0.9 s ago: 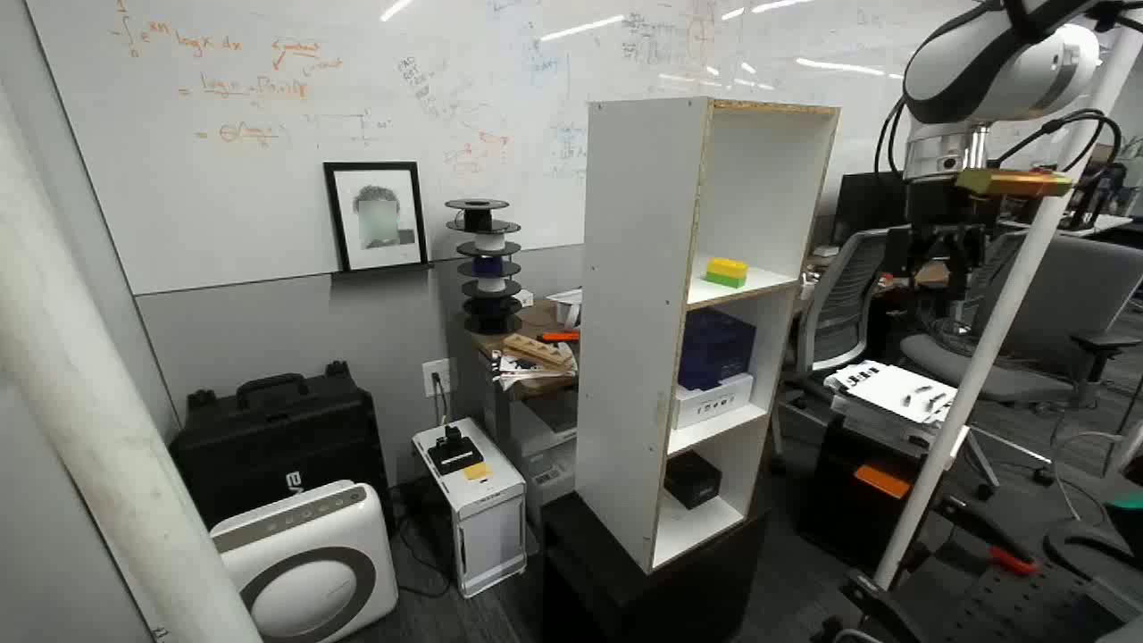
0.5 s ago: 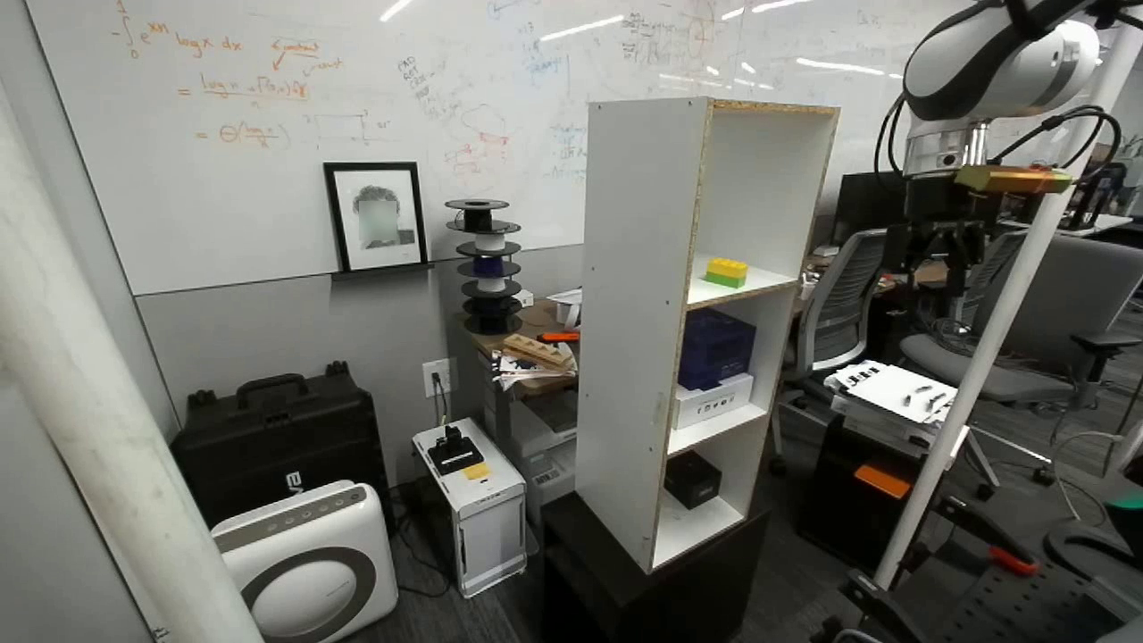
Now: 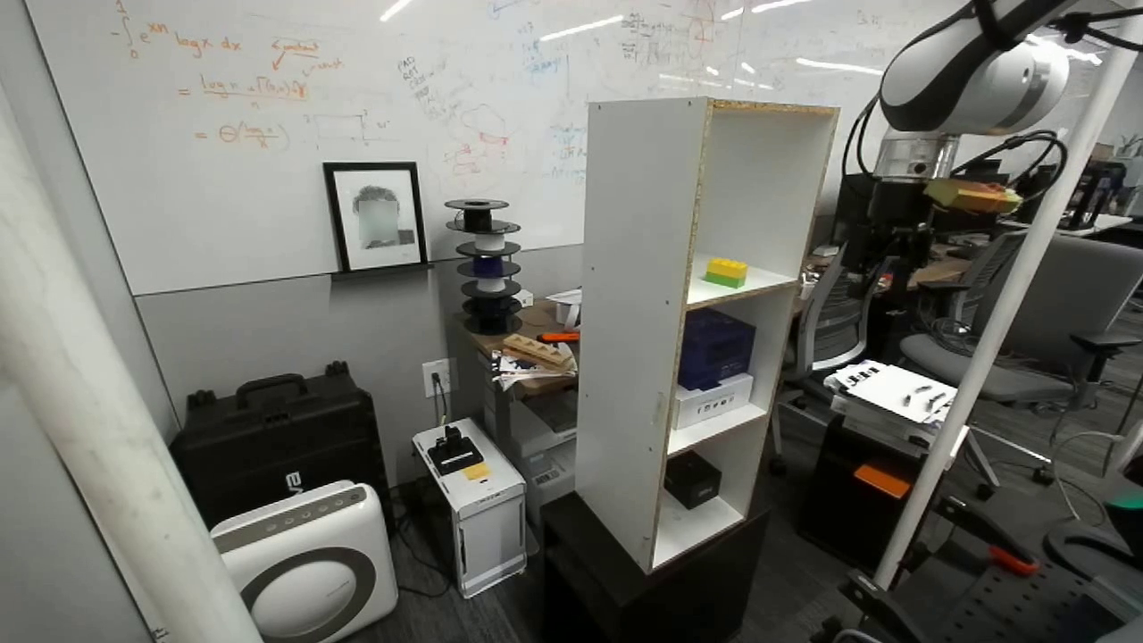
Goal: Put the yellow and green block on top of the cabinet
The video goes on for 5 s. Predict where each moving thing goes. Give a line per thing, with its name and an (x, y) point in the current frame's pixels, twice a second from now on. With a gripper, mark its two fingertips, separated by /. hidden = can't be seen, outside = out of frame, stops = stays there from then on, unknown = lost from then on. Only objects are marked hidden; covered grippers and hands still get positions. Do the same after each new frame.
yellow and green block: (725, 271) (725, 271) (725, 271) (725, 271) (725, 271) (725, 271) (725, 271) (723, 271) (728, 276) (755, 247) (792, 194)
gripper: (895, 297)/(856, 300) (809, 291)/(786, 296) (782, 281)/(762, 284) (772, 284)/(753, 287) (769, 290)/(751, 293) (770, 290)/(752, 292) (758, 284)/(736, 287) (735, 285)/(722, 286) (735, 287)/(726, 288) (775, 302)/(769, 305) (823, 255)/(817, 257)

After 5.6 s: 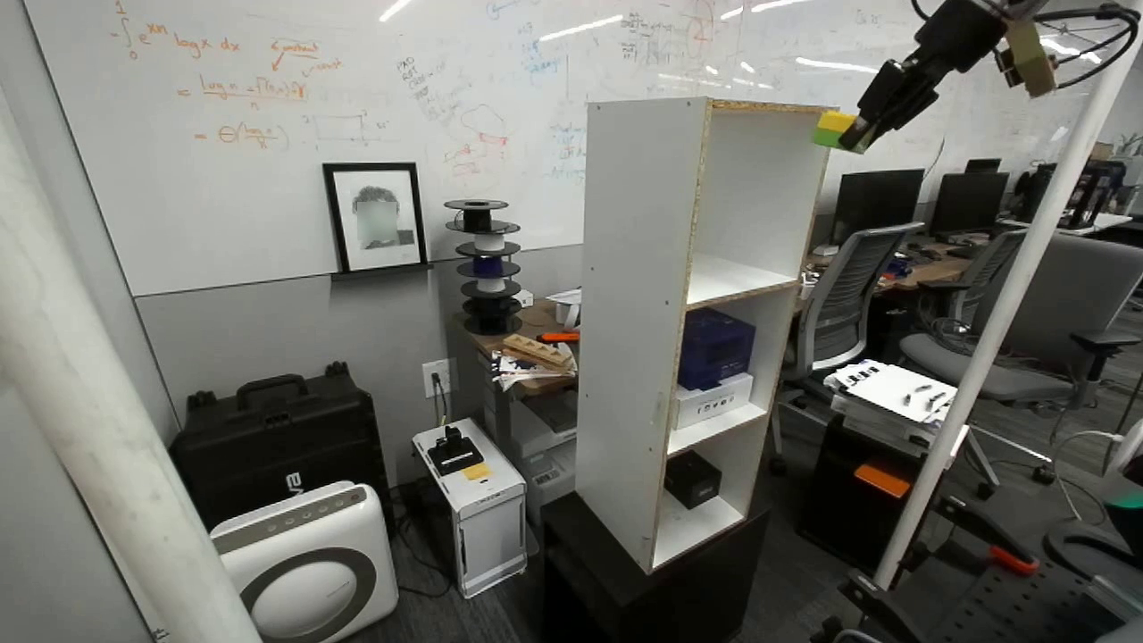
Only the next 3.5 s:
yellow and green block: (838, 130) (810, 110) (785, 93) (777, 95) (773, 83) (766, 80) (758, 83) (749, 86)
gripper: (855, 152)/(845, 149) (816, 116)/(804, 110) (799, 111)/(786, 104) (793, 112)/(781, 104) (784, 108)/(773, 99) (781, 85)/(769, 76) (763, 101)/(749, 92) (773, 94)/(740, 75)

